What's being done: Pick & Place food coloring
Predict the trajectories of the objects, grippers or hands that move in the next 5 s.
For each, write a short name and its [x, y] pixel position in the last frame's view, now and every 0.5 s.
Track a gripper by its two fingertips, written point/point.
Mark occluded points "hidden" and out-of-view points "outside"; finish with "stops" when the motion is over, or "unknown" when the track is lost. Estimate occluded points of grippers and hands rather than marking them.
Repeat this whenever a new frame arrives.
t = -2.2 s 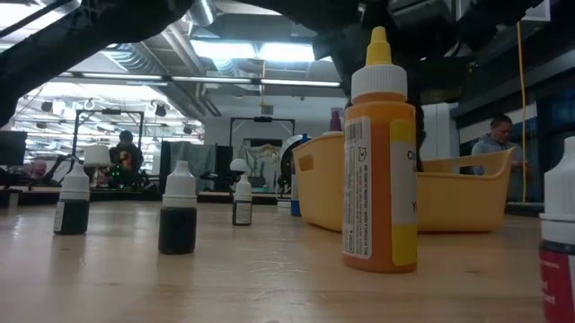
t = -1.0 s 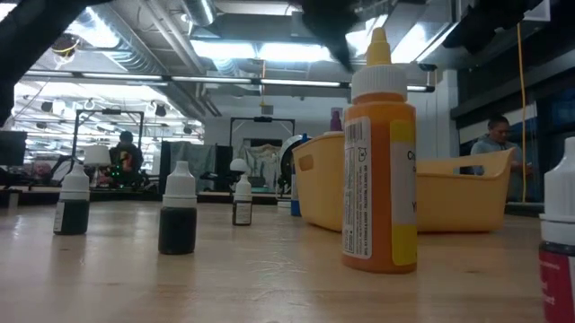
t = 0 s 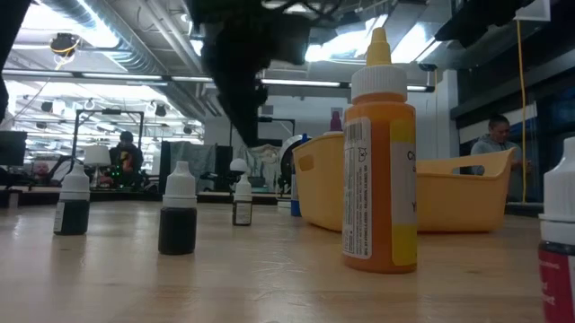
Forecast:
small dark dropper bottle with white label: [242, 201] [242, 201] [242, 201] [242, 201] [258, 131] [274, 61] [280, 13] hidden hidden [411, 120] hidden
robot's left gripper: [250, 150]/[248, 136] [244, 189]/[244, 182] [240, 206]/[241, 199] [244, 204]/[243, 200] [242, 194]/[242, 190] [275, 61]/[276, 53] [284, 12]/[285, 5] outside [385, 29]/[386, 23] [407, 108]/[407, 104] [410, 163]/[409, 161]

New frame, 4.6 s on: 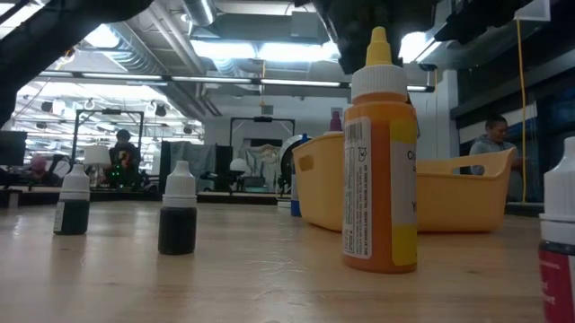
robot's left gripper: [408, 118]/[408, 114] [415, 170]/[414, 168] [423, 203]/[422, 203] [419, 203]/[417, 202] [404, 180]/[400, 179] [368, 79]/[367, 75] [265, 31]/[266, 23] [233, 14]/[236, 3] [235, 29]/[237, 21] stops
robot's right gripper: [443, 38]/[441, 40] [443, 38]/[441, 40] [443, 38]/[441, 40] [443, 38]/[441, 40] [443, 38]/[441, 40] [443, 37]/[440, 39] [471, 39]/[461, 44] [564, 3]/[516, 33] outside outside outside

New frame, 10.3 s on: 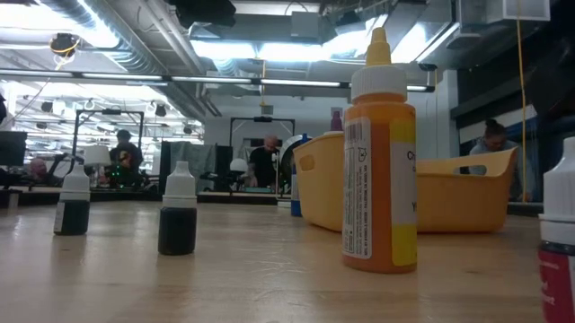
small dark dropper bottle with white cap: hidden hidden hidden hidden [544, 117] [417, 70] [375, 48] [367, 42] [365, 39] stops
robot's left gripper: [236, 24]/[236, 15] [236, 25]/[236, 15] [236, 25]/[236, 15] [236, 25]/[236, 16] [268, 30]/[268, 18] [330, 20]/[332, 6] [355, 27]/[360, 8] [357, 35]/[364, 20] [361, 41]/[367, 26] [363, 36]/[365, 29] [362, 36]/[363, 32]
robot's right gripper: outside outside outside outside outside [431, 79]/[428, 84] [383, 57]/[382, 61] [375, 50]/[374, 55] [371, 45]/[369, 49] stops

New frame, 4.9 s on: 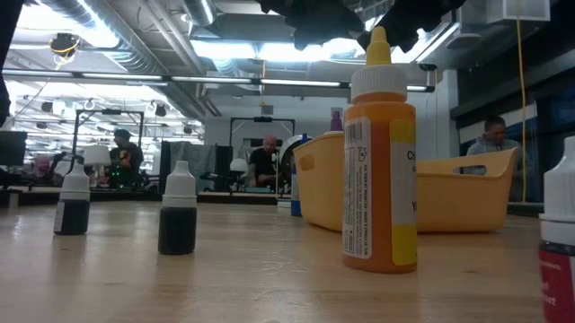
small dark dropper bottle with white cap: [362, 39] [355, 31] [344, 42] hidden hidden hidden hidden hidden hidden hidden hidden
robot's left gripper: [362, 35]/[364, 31] [358, 29]/[359, 25] [349, 37]/[350, 32] [377, 74]/[379, 71] [382, 123]/[385, 121] [382, 157]/[385, 155] [383, 187]/[386, 185] [383, 196]/[387, 194] [385, 138]/[392, 132] [344, 36]/[351, 26] [260, 10]/[264, 2]
robot's right gripper: [367, 44]/[366, 48] [381, 32]/[375, 45] [435, 22]/[431, 32] [450, 6]/[441, 16] [455, 1]/[444, 10] outside/[446, 8] [460, 3]/[449, 11] [460, 3]/[449, 12] [464, 10]/[452, 18] [485, 13]/[465, 21] outside

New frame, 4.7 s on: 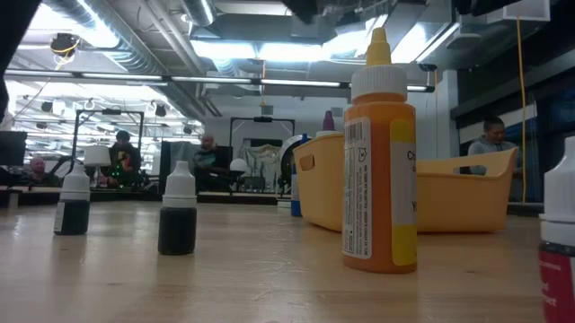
orange squeeze bottle: [379, 165] [379, 165] [379, 165] [379, 165] [379, 165] [402, 199] [443, 224] [463, 226] stops
dropper bottle with red label: [570, 244] [570, 244] [570, 244] [570, 244] [570, 244] [570, 244] [570, 244] [570, 244] [515, 175] [423, 60] [401, 51]
robot's left gripper: [310, 24]/[314, 16] [229, 7]/outside [194, 18]/[190, 8] [196, 11]/outside [194, 10]/outside [192, 9]/outside [193, 10]/outside [194, 10]/outside [194, 10]/outside [197, 11]/[191, 0] [202, 12]/[198, 4]
robot's right gripper: [515, 1]/[482, 14] outside outside/[456, 4] outside outside/[424, 86] outside/[433, 249] outside/[408, 220] outside/[484, 243] outside [444, 45]/[417, 49] [431, 16]/[421, 21]

